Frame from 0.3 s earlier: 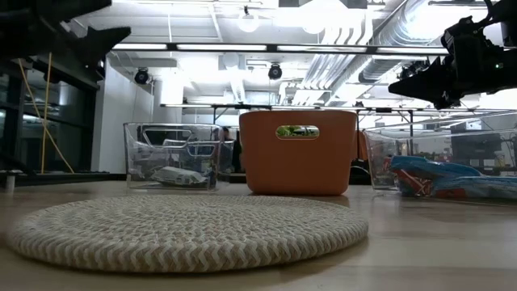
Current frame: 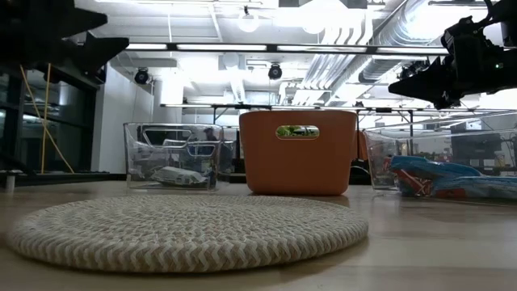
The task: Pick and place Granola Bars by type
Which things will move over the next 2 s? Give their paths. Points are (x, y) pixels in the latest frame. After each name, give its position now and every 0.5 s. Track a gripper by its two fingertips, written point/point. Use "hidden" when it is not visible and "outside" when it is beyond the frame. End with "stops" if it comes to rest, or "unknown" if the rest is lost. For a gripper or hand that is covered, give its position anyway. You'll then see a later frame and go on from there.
robot's left gripper: (127, 44)/(105, 23) (131, 76)/(115, 62) (133, 85)/(120, 75) (122, 79)/(121, 78) (121, 82)/(120, 82)

